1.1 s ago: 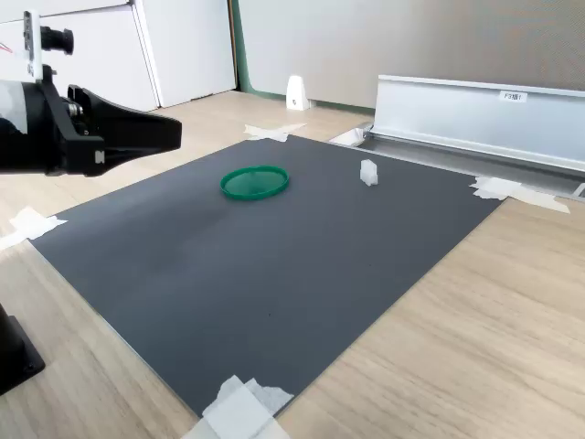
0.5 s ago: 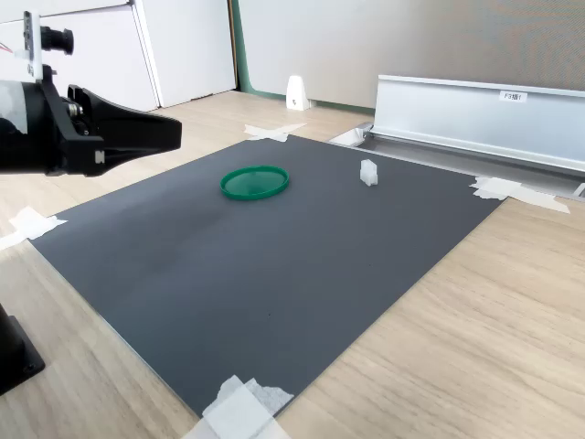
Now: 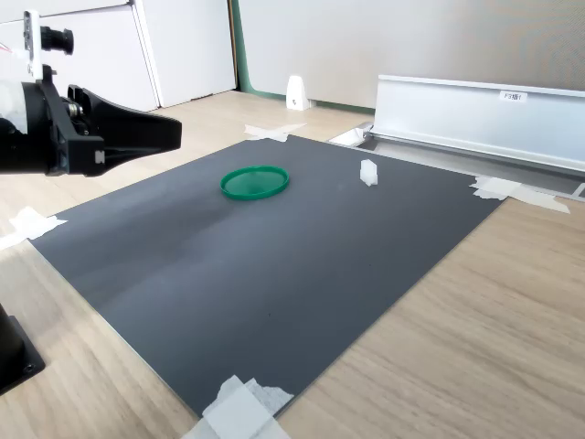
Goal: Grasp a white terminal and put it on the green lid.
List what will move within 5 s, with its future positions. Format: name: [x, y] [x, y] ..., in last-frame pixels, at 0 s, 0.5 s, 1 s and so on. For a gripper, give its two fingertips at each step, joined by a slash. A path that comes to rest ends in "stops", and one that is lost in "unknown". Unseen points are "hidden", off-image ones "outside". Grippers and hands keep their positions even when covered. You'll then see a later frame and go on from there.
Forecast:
white terminal: [368, 172] [368, 172] [368, 172] [368, 172] [368, 172] [368, 172] [368, 172] [369, 172] [362, 166] [315, 140] [236, 144]
black robot gripper: [177, 133]/[181, 136] [177, 133]/[181, 136] [182, 134]/[186, 136] [216, 105]/[223, 101] [274, 136]/[288, 132] [324, 145]/[354, 140] [353, 161]/[391, 151] [355, 182]/[382, 174] [356, 179]/[370, 175] [306, 152]/[324, 151] [227, 154]/[245, 154]

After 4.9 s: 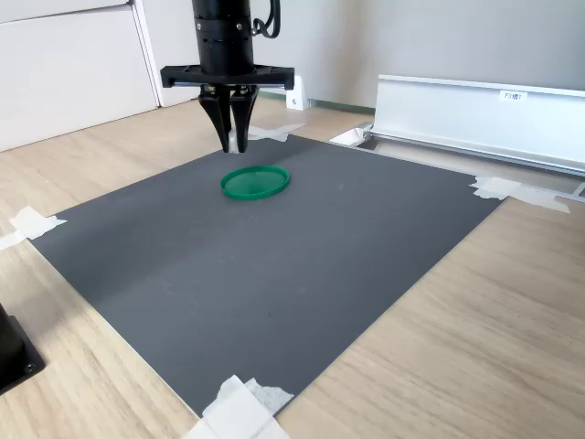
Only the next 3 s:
white terminal: [234, 141] [243, 155] [252, 168] [255, 174] stops
black robot gripper: [226, 152]/[242, 152] [230, 163]/[254, 163] [234, 174]/[267, 174] [244, 134]/[272, 133] [257, 61]/[272, 58] [232, 53]/[241, 50] [191, 116]/[196, 117]

